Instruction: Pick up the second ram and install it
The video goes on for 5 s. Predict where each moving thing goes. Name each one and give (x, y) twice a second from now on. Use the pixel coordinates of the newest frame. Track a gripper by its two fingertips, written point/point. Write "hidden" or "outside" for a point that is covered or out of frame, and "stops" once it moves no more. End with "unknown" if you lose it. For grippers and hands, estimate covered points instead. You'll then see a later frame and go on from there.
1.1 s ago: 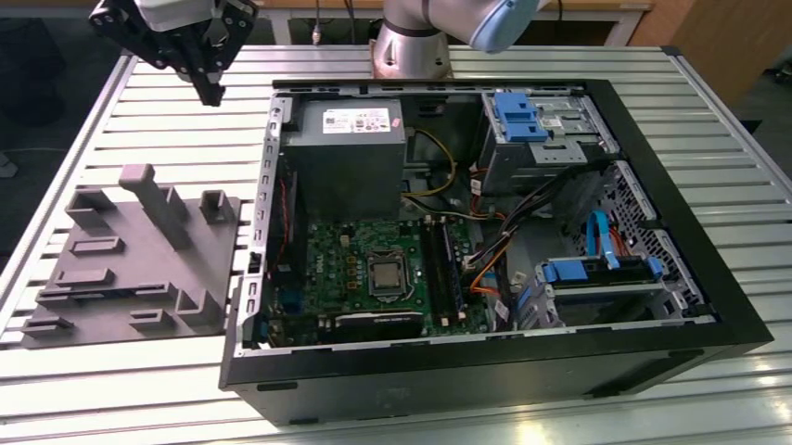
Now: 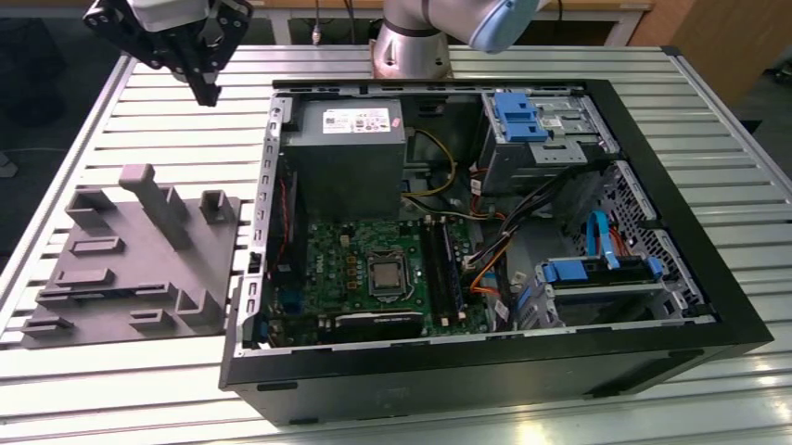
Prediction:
gripper: (210, 97)/(209, 97) (207, 98)/(207, 98) (205, 99)/(205, 99) (204, 101)/(203, 101) (202, 102)/(201, 102) (199, 103)/(199, 103) (198, 104)/(197, 104) stops

